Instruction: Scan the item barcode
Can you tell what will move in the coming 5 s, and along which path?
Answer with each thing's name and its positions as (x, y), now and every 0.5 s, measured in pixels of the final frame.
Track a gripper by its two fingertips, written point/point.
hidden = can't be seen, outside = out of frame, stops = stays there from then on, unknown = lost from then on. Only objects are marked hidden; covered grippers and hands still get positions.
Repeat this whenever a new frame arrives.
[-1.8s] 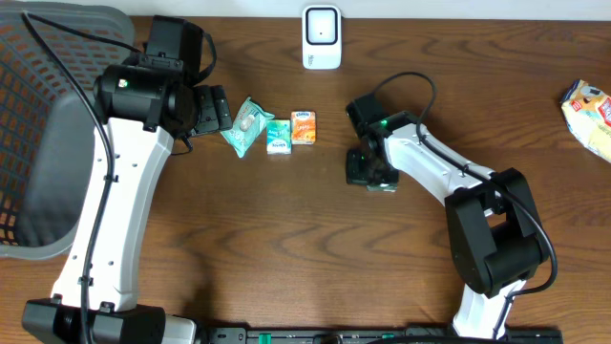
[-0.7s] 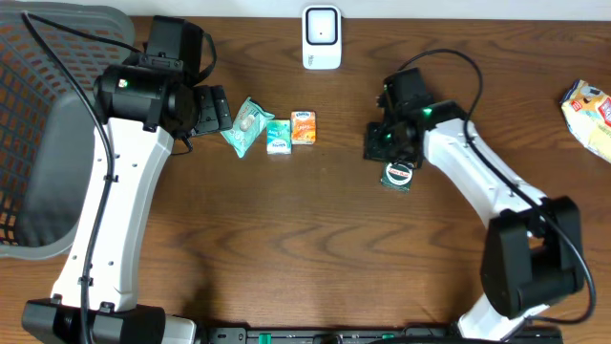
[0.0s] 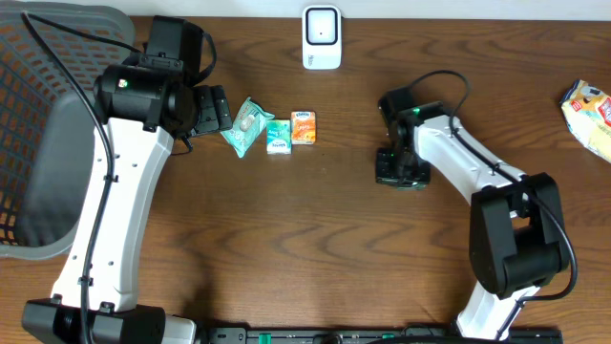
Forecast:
small dark green box with round white label: (411, 175) (412, 173) (414, 172) (414, 172) (416, 176) (419, 181) (431, 192) (435, 191) stops
robot's right gripper: (395, 183)/(395, 183) (407, 175)/(407, 175) (389, 137)/(389, 137) (389, 150)/(389, 150) (391, 155)/(391, 155) (395, 159)/(395, 159) (412, 194)/(412, 194) (417, 180)/(420, 180) (424, 172)/(472, 176) (417, 187)/(462, 189) (413, 197)/(456, 196)

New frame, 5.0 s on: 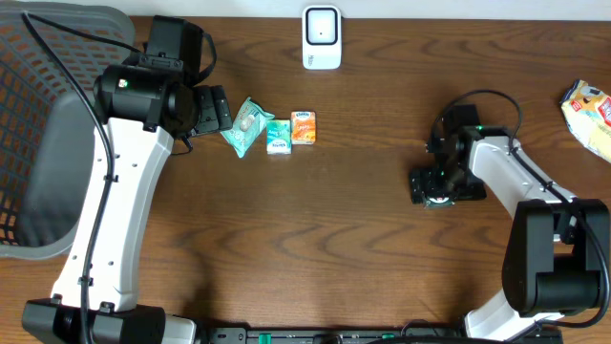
small dark green box with round white label: (437, 191) (437, 191) (437, 193) (415, 187) (392, 181) (390, 183) hidden hidden hidden hidden hidden
robot's right gripper: (413, 197)/(456, 196) (417, 198)/(453, 195) (418, 195)/(447, 192) (404, 189)/(427, 188) (383, 178)/(404, 180) (376, 179)/(402, 180) (375, 189)/(406, 186) (382, 190)/(411, 188) (380, 190)/(410, 185) (381, 189)/(407, 183) (377, 185)/(401, 180)

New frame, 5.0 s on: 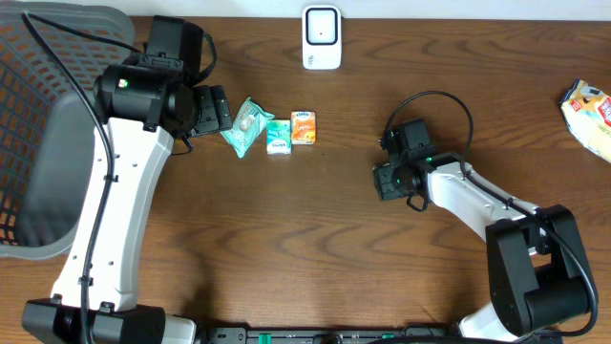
small dark green box with round white label: hidden (358, 172) (345, 141) (332, 119) (322, 121) (322, 121) (322, 121) (341, 124) (371, 130) hidden hidden
robot's right gripper: (377, 185)/(401, 180) (351, 177)/(369, 175) (339, 134)/(347, 131) (324, 127)/(328, 122) (317, 130)/(321, 126) (317, 130)/(321, 126) (317, 129)/(321, 125) (325, 132)/(337, 133) (363, 138)/(384, 135) (381, 95)/(406, 88) (366, 32)/(392, 22)

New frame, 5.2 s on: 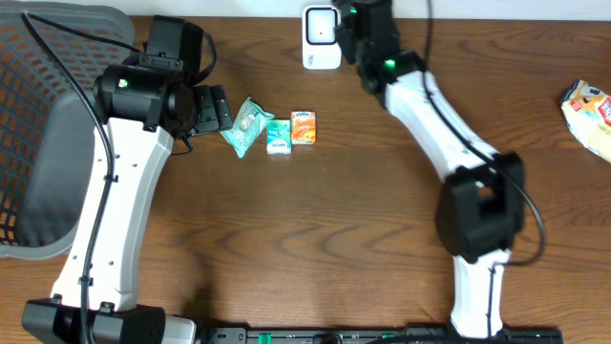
robot's right gripper: (346, 23)/(369, 9) (335, 19)/(352, 2) (319, 20)/(331, 1) (328, 24)/(339, 5) (377, 18)/(393, 1) (504, 60)/(529, 50) (532, 87)/(581, 82) (434, 77)/(475, 71) (340, 110)/(373, 99) (311, 117)/(337, 115) (299, 112)/(320, 111)

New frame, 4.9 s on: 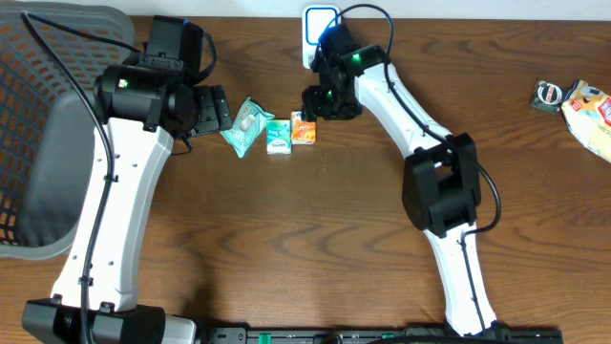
orange tissue pack: (304, 127) (304, 127) (304, 127) (305, 127) (315, 129) (317, 130) hidden hidden hidden (318, 122) (343, 152)
robot's right gripper: (302, 115)/(324, 115) (286, 119)/(300, 117) (290, 129)/(306, 127) (305, 125)/(305, 125) (312, 126)/(312, 126) (316, 120)/(326, 119) (292, 132)/(315, 125) (304, 134)/(321, 129) (309, 132)/(309, 132) (319, 120)/(319, 120) (348, 151)/(348, 151)

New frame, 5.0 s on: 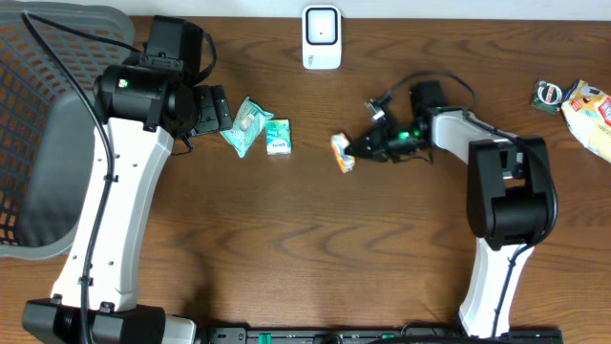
orange tissue pack: (343, 152) (357, 151) (357, 151) (357, 151) (357, 151) (357, 151) (357, 151) (357, 151) (356, 151) (344, 138) (341, 126)
robot's right gripper: (348, 151)/(348, 151) (383, 144)/(392, 150) (361, 136)/(390, 143) (352, 141)/(386, 144) (354, 142)/(382, 143) (345, 148)/(376, 148) (353, 148)/(380, 147) (357, 147)/(378, 145) (356, 151)/(361, 151) (343, 143)/(343, 143) (343, 124)/(343, 124)

